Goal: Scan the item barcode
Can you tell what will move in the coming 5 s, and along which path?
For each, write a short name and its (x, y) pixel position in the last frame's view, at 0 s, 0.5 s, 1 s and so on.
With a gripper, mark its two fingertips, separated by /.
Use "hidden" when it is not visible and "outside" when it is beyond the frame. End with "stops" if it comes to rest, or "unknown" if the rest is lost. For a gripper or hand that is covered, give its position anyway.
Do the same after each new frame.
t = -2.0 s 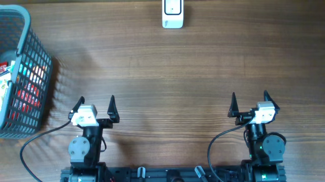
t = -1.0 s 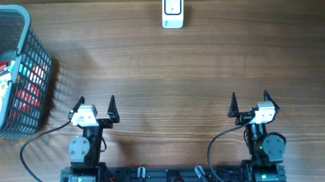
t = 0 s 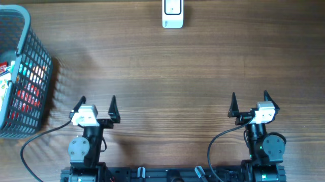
robot's left gripper: (87, 96)/(114, 96) (111, 92)/(135, 109) (97, 77)/(125, 90) (69, 55)/(102, 51) outside outside outside outside/(17, 82) outside/(19, 87) (3, 96)/(10, 93) (6, 93)/(6, 93)

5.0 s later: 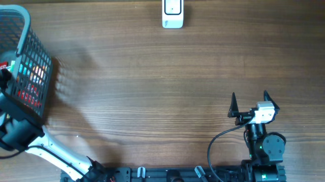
yellow snack bag with blue edges: hidden hidden (3, 89) hidden hidden hidden hidden (44, 38) (87, 47) (118, 60) (121, 67)
robot's left gripper: (6, 93)/(6, 93) outside outside/(13, 74) outside/(13, 87) outside/(8, 94) outside outside outside (110, 43)/(111, 43) (121, 63)/(122, 63) (110, 63)/(129, 63)

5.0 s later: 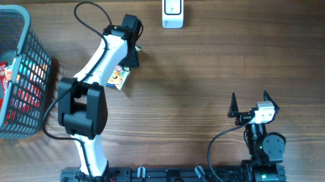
teal tissue pack: (20, 66) hidden (20, 66) (20, 66) (20, 66) hidden hidden (14, 45) (23, 30) (114, 45) (146, 66)
orange tissue pack: (12, 75) hidden (12, 75) (12, 75) (12, 75) hidden hidden (10, 67) stops
robot's left gripper: (110, 63)/(129, 63) (33, 17)/(65, 1) outside outside/(5, 54) (17, 81)/(26, 63) (24, 69)/(29, 59) (27, 64)/(27, 64) (9, 50)/(9, 50) (11, 35)/(11, 35) (121, 54)/(121, 54) (146, 69)/(146, 69)

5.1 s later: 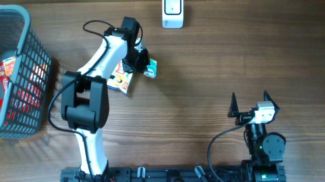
robot's left gripper: (145, 71)/(147, 70) (137, 75)/(153, 69) (94, 27)/(113, 19) outside outside outside/(6, 57) (6, 71)/(17, 59) (7, 71)/(18, 61) (17, 71)/(18, 70) (13, 66)/(13, 65) outside

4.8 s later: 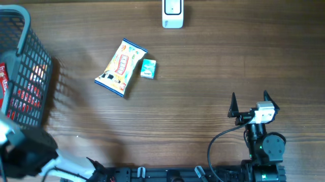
orange tissue pack: hidden (48, 23) (142, 56) (157, 73) (160, 78) stops
robot's left gripper: outside (56, 33)/(56, 32) (139, 58)/(139, 58) (157, 76)/(159, 76) (145, 72)/(168, 72) (80, 25)/(108, 14) outside outside outside (18, 110)/(20, 86) (23, 113)/(24, 90)

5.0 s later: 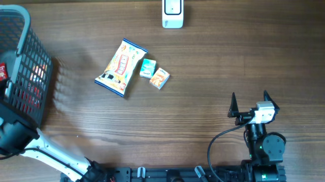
red candy bag: (20, 101) (20, 100) hidden hidden hidden (99, 49) (131, 72) (139, 83) stops
robot's left gripper: (23, 113)/(24, 90) (24, 109)/(23, 100) (21, 108)/(21, 107) outside outside (79, 44)/(80, 41) (134, 76)/(138, 74) (118, 84)/(139, 74) (74, 38)/(99, 19) outside outside

